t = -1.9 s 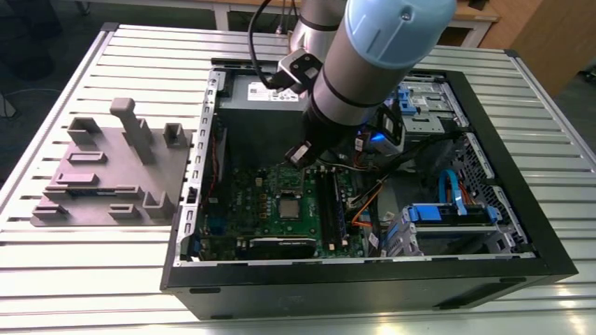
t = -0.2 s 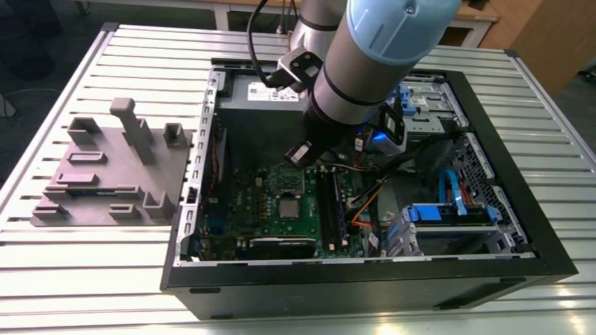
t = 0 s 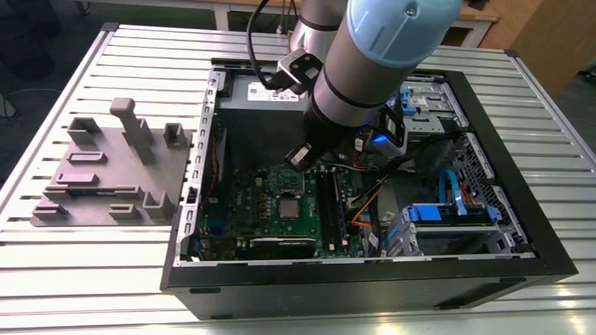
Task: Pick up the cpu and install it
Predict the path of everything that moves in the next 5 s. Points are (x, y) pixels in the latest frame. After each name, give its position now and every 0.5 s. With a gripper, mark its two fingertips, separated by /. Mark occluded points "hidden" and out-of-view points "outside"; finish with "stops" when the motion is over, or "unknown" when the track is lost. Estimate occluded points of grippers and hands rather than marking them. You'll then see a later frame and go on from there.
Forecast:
metal CPU socket load plate: (289, 177) (289, 179) (289, 183) (289, 189) (289, 199) (289, 208) stops
gripper: (310, 163)/(310, 163) (310, 167)/(310, 167) (310, 172)/(310, 173) (310, 177)/(310, 177) (310, 182)/(310, 183) (309, 186)/(309, 186) (308, 189)/(308, 189) (307, 193)/(306, 193) (302, 196)/(302, 197) stops

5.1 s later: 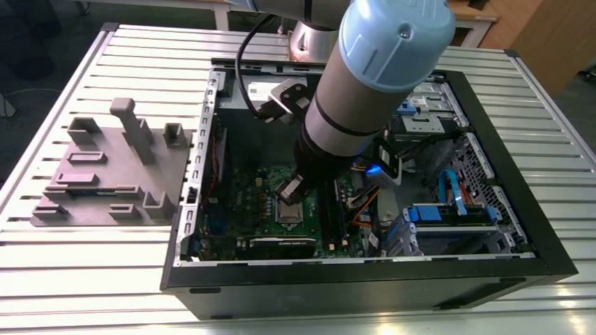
gripper: (301, 197)/(301, 198) (301, 197)/(301, 198) (302, 192)/(302, 192) (306, 187)/(306, 187) (311, 180)/(311, 181) (316, 175)/(316, 175) (318, 172)/(318, 172) (321, 169)/(321, 169) (320, 169)/(320, 169) stops

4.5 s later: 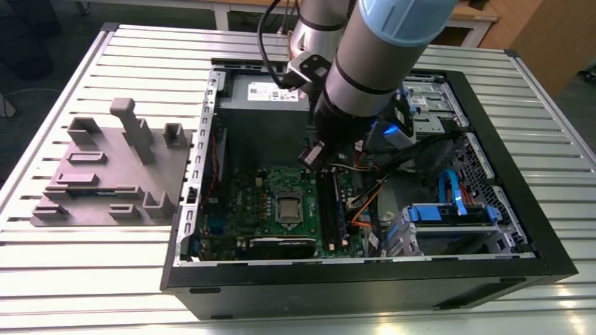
gripper: (320, 167)/(319, 168) (317, 167)/(316, 167) (315, 167)/(315, 167) (315, 167)/(315, 168) (314, 171)/(314, 171) (314, 173)/(313, 173) (313, 176)/(313, 176) (313, 180)/(313, 180) (313, 183)/(313, 183) (314, 184)/(313, 185) (312, 188)/(312, 188)

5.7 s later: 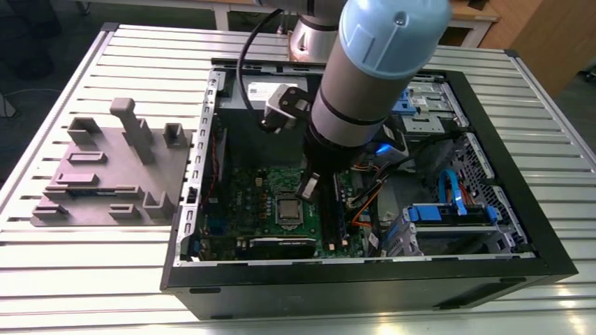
thin metal socket lever: (304, 192) (304, 194) (304, 196) (304, 198) (304, 199) (304, 201) (304, 202) stops
gripper: (311, 192)/(311, 193) (311, 196)/(311, 196) (311, 198)/(311, 198) (311, 202)/(311, 202) (311, 203)/(310, 203) (310, 205)/(310, 205) (310, 206)/(310, 207) (309, 208)/(309, 208) stops

